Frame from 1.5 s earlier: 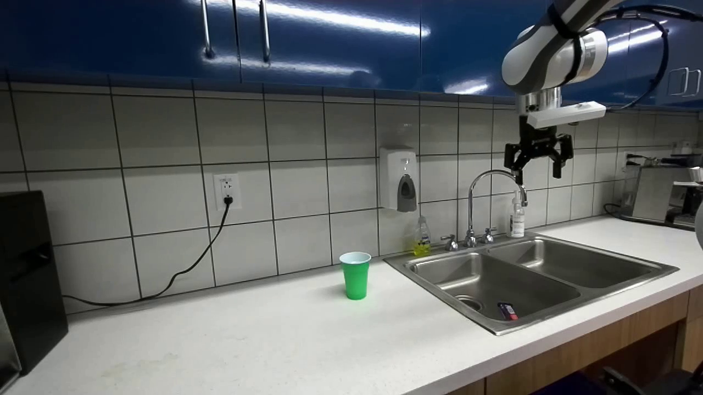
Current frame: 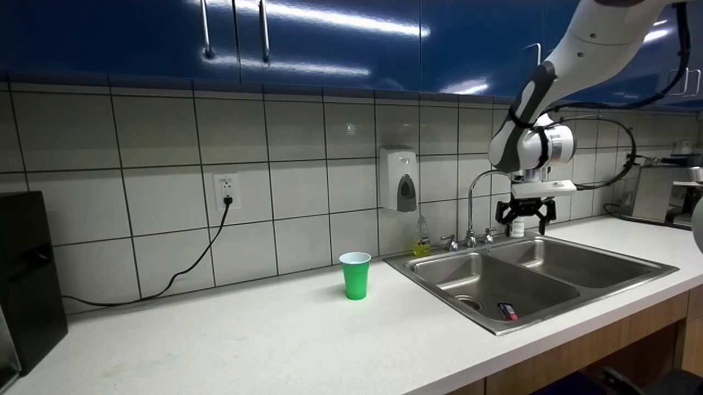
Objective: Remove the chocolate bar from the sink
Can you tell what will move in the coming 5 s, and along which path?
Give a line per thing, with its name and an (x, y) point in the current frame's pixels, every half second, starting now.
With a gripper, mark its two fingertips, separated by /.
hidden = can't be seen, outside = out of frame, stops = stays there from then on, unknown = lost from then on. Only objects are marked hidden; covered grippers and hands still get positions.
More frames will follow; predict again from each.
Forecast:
gripper: (541, 232)/(510, 235) (526, 254)/(497, 257) (527, 274)/(498, 276) (534, 289)/(504, 291) (534, 291)/(504, 292) (533, 291)/(503, 293) (530, 299)/(500, 301) (525, 306)/(496, 308) (524, 315)/(496, 317) (516, 315)/(499, 316) (512, 314)/(502, 315)

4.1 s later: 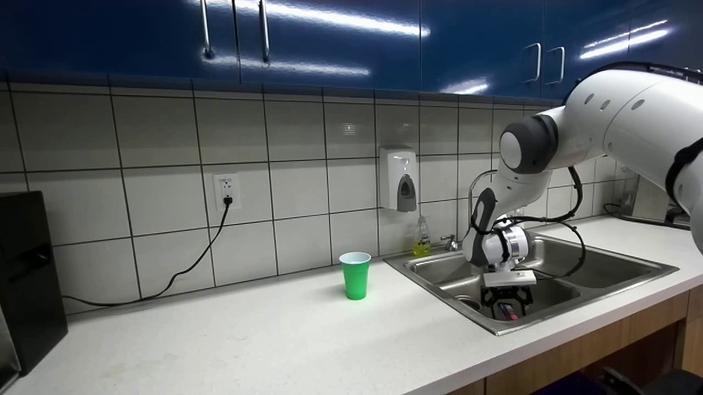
purple chocolate bar: (511, 315) (509, 314) (506, 301) (503, 288) (504, 271) (500, 271) (480, 290) (461, 312) (455, 322) (455, 327) (456, 333)
gripper: (524, 315)/(496, 317) (513, 315)/(501, 316) (512, 314)/(502, 315) (506, 292)/(496, 293) (509, 268)/(498, 270) (501, 264)/(491, 268) (476, 284)/(469, 291) (456, 308)/(451, 316) (449, 318)/(444, 327) (449, 321)/(444, 331) (451, 328)/(446, 337)

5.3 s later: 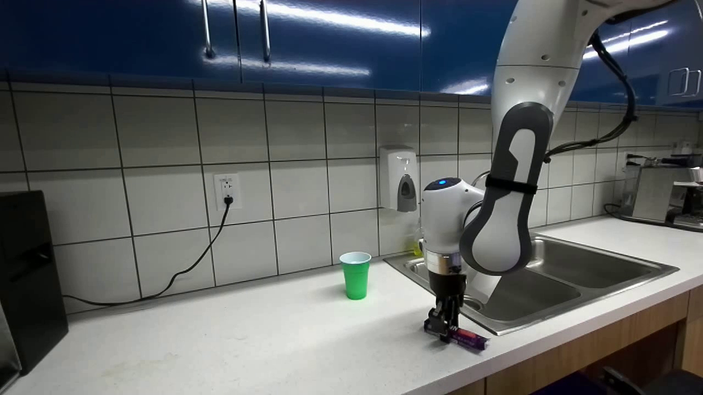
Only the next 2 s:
gripper: (451, 327)/(445, 339) (452, 314)/(439, 339) (448, 297)/(434, 319) (464, 292)/(444, 309) (481, 287)/(456, 299)

